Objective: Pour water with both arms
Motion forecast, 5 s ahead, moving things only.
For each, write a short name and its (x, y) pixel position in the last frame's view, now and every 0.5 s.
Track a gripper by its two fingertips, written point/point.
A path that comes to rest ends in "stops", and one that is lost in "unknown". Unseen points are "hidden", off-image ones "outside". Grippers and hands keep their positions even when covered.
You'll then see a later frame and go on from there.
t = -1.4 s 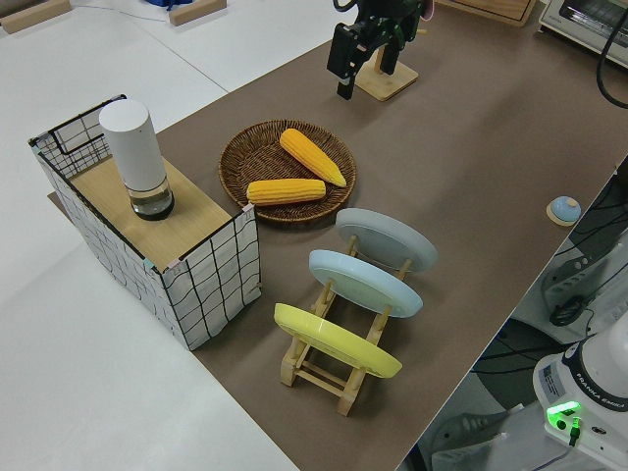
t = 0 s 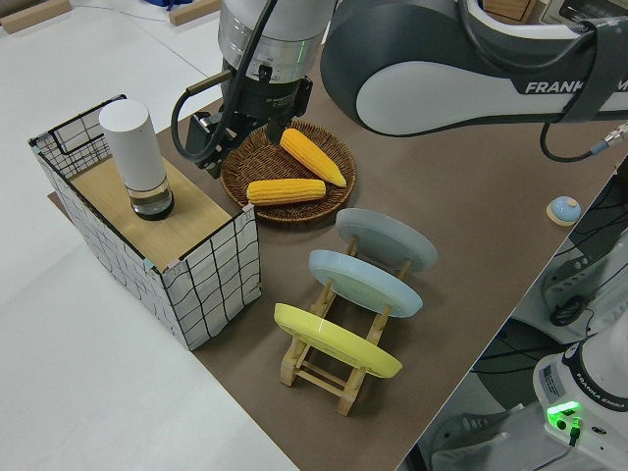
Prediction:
white and clear water bottle: (138, 161) (138, 161) (138, 161) (138, 161) (138, 161) (138, 161) (138, 161) (138, 160) (138, 160) (137, 159) (133, 137)
robot's left gripper: (273, 140)/(218, 171) (220, 139)/(164, 169) (194, 156)/(141, 190) (176, 152)/(124, 185) (168, 157)/(116, 189) (160, 155)/(115, 183) (154, 158)/(119, 179) (154, 158)/(119, 179) (153, 158)/(119, 179) (153, 157)/(119, 178) (151, 136)/(116, 157)
robot's right gripper: outside outside outside outside outside/(426, 1) outside/(417, 2) outside/(416, 1) outside outside stops

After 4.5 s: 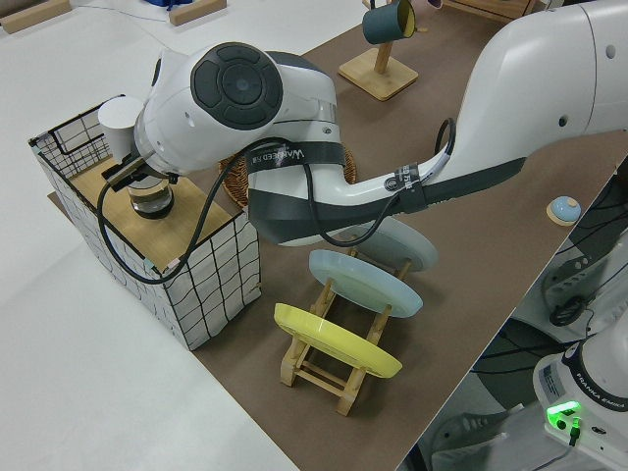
white and clear water bottle: (137, 159) (133, 135) (138, 117) (158, 94) (187, 67) (231, 56) (290, 61) (349, 67) (386, 81) (408, 98) (427, 114)
robot's left gripper: (153, 156)/(119, 178) (151, 134)/(116, 156) (158, 115)/(123, 137) (180, 81)/(145, 104) (214, 45)/(180, 68) (245, 42)/(215, 64) (322, 35)/(300, 56) (358, 64)/(338, 85) (395, 86)/(376, 106) (426, 112)/(408, 132) (441, 129)/(423, 148)
robot's right gripper: outside outside outside outside outside outside outside outside outside (507, 27)/(506, 27) (491, 74)/(489, 74)

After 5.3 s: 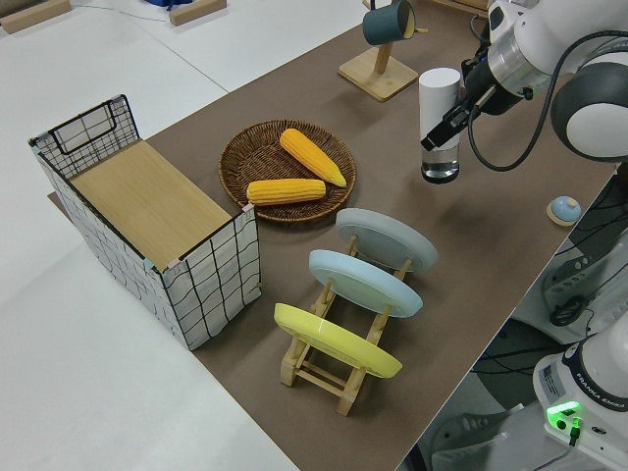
white and clear water bottle: (440, 126) (441, 127) (441, 128) (447, 129) (457, 129) (465, 130) (472, 131) (472, 137) (470, 144) (469, 150) (469, 153)
pink mug: hidden (430, 150) (425, 158) stops
robot's left gripper: (444, 129)/(426, 147) (445, 129)/(427, 147) (445, 131)/(427, 148) (446, 133)/(428, 150) (462, 129)/(443, 146) (474, 133)/(454, 148) (479, 135)/(459, 149) (478, 140)/(458, 155) (478, 140)/(458, 155) (476, 154)/(456, 168) (478, 156)/(458, 170)
robot's right gripper: (471, 111)/(470, 111) (450, 145)/(448, 145) (445, 151)/(441, 151) (459, 138)/(429, 136) (485, 56)/(463, 67) outside outside outside stops

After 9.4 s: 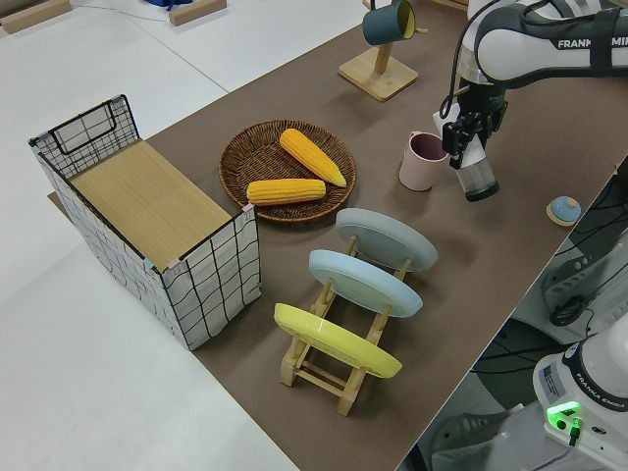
white and clear water bottle: (466, 153) (465, 156) (449, 141) (426, 118) (403, 94) (331, 59) (270, 67) (220, 99) (169, 131) (157, 155) (153, 166)
robot's left gripper: (473, 156)/(453, 169) (476, 162)/(456, 174) (455, 159)/(436, 173) (429, 126)/(412, 142) (391, 88)/(374, 105) (324, 50)/(305, 68) (256, 44)/(231, 64) (215, 72)/(184, 93) (184, 130)/(149, 152) (168, 158)/(133, 180) (169, 165)/(135, 187)

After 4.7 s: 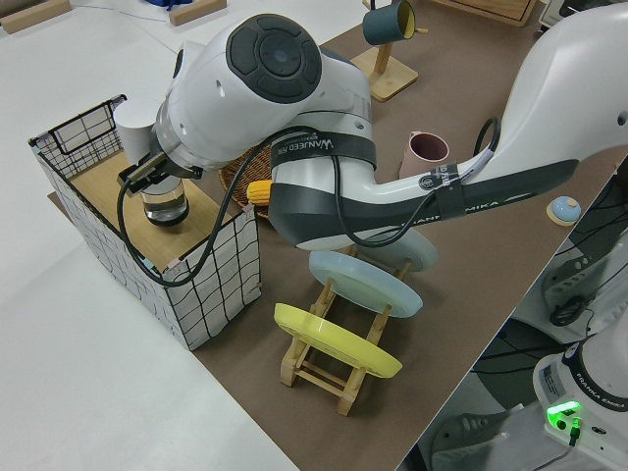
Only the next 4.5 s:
robot's left gripper: (169, 161)/(134, 183) (170, 167)/(136, 190) (169, 168)/(134, 192) (174, 156)/(123, 190) (175, 155)/(125, 189) (214, 152)/(164, 187) (263, 145)/(215, 183) (310, 113)/(267, 151) (346, 82)/(308, 113) (374, 67)/(339, 94)

